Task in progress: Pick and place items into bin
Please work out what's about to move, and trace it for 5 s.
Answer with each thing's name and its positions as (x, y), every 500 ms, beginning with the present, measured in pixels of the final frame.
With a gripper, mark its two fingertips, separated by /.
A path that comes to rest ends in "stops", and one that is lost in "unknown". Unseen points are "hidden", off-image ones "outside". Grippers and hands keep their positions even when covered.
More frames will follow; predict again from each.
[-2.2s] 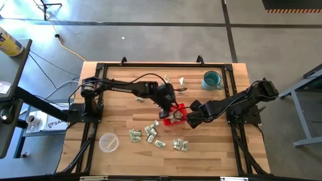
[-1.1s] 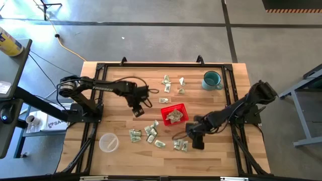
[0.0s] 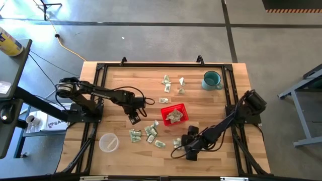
robot's left gripper: (133, 113)/(135, 117) (133, 113)/(135, 117) (133, 113)/(135, 117) (135, 111)/(137, 115) (137, 93)/(140, 96) (137, 90)/(141, 97) (141, 96)/(142, 103) (140, 99)/(140, 100) (145, 99)/(145, 100) (142, 95)/(145, 103) (141, 98)/(143, 103)
robot's right gripper: (186, 147)/(187, 139) (190, 129)/(190, 129) (179, 108)/(179, 107) (173, 115)/(177, 110) (190, 106)/(196, 100) (190, 105)/(197, 100) (190, 104)/(197, 99) (191, 105)/(197, 100) stops

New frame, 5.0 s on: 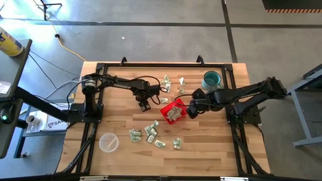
small white-green packet: (178, 145) (178, 145) (178, 145) (178, 145) hidden hidden hidden (183, 150) hidden hidden hidden
robot's left gripper: (141, 98)/(143, 103) (141, 101)/(141, 101) (166, 112)/(166, 112) (166, 109)/(166, 117) (149, 110)/(150, 120) (135, 114)/(137, 123) (132, 114)/(135, 123) (133, 115)/(136, 123) (132, 117)/(135, 125) stops
robot's right gripper: (191, 107)/(198, 102) (191, 107)/(198, 102) (195, 113)/(201, 109) (193, 127)/(199, 122) (180, 146)/(183, 140) (173, 146)/(175, 140) (178, 143)/(179, 142) (172, 117)/(172, 116) (180, 142)/(182, 134) (182, 144)/(185, 136) (187, 140)/(187, 139)

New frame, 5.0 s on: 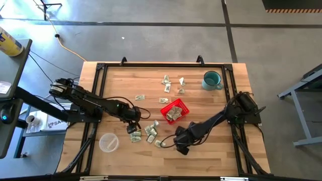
small white-green packet: hidden (183, 150) (183, 150) (183, 150) hidden hidden hidden hidden hidden (172, 116) (172, 115)
robot's left gripper: (133, 117)/(135, 126) (132, 117)/(134, 126) (128, 123)/(130, 131) (131, 127)/(134, 135) (134, 131)/(138, 138) (133, 133)/(138, 140) (133, 133)/(137, 140) (132, 130)/(137, 138) (134, 127)/(138, 135) (135, 133)/(140, 140) (136, 130)/(139, 134)
robot's right gripper: (187, 140)/(187, 139) (172, 110)/(172, 109) (169, 113)/(174, 109) (177, 126)/(183, 118) (185, 150)/(184, 140) (184, 155)/(183, 146) (183, 148)/(183, 147) (176, 112)/(176, 111) (174, 111)/(176, 107) (182, 115)/(183, 105) (183, 112)/(185, 102)

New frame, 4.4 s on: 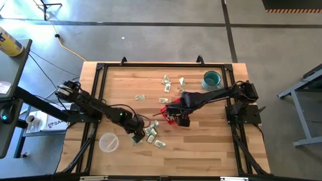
robot's left gripper: (134, 132)/(140, 139) (135, 132)/(139, 137) (142, 127)/(143, 128) (169, 108)/(170, 109) (174, 113)/(176, 116) (168, 114)/(170, 118) (165, 118)/(167, 121) (171, 115)/(172, 118) (173, 117)/(175, 120) (163, 109)/(165, 113) (153, 114)/(155, 116)
robot's right gripper: (183, 115)/(184, 106) (182, 111)/(184, 101) (189, 111)/(195, 101) (198, 113)/(206, 104) (199, 112)/(206, 104) (198, 111)/(206, 103) (197, 110)/(205, 102) (197, 111)/(204, 102) (197, 110)/(205, 101) (196, 109)/(203, 100) (187, 118)/(192, 111)

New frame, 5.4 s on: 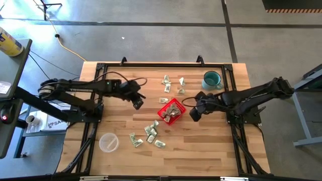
small white-green packet: hidden hidden (141, 96) hidden hidden hidden (169, 115) stops
robot's left gripper: (140, 96)/(142, 99) (137, 95)/(139, 98) (138, 96)/(140, 99) (142, 99)/(142, 99) (165, 109)/(165, 110) (168, 111)/(169, 114) (156, 114)/(158, 119) (144, 114)/(147, 118) (138, 117)/(142, 120) (139, 113)/(143, 117) (139, 112)/(143, 116)
robot's right gripper: (190, 111)/(196, 105) (189, 107)/(195, 102) (188, 107)/(195, 102) (189, 107)/(196, 103) (190, 109)/(197, 104) (191, 111)/(197, 105) (188, 105)/(193, 98) (181, 92)/(186, 85) (182, 95)/(184, 87) (181, 96)/(180, 88) (182, 97)/(181, 89)

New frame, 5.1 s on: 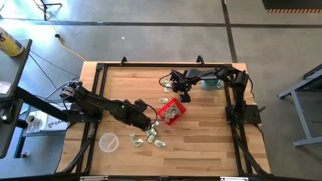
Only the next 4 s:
small white-green packet: (181, 91) hidden hidden hidden hidden hidden (172, 114) stops
robot's left gripper: (139, 112)/(143, 116) (139, 112)/(143, 116) (139, 112)/(143, 116) (140, 111)/(143, 115) (140, 112)/(143, 115) (140, 112)/(143, 115) (140, 112)/(143, 116) (148, 116)/(150, 120) (133, 131)/(133, 136)
robot's right gripper: (182, 97)/(181, 90) (180, 94)/(181, 92) (176, 93)/(176, 92) (170, 113)/(170, 112) (170, 123)/(170, 121) (169, 122)/(169, 118) (176, 94)/(178, 90) (182, 94)/(184, 89) (187, 106)/(188, 100)

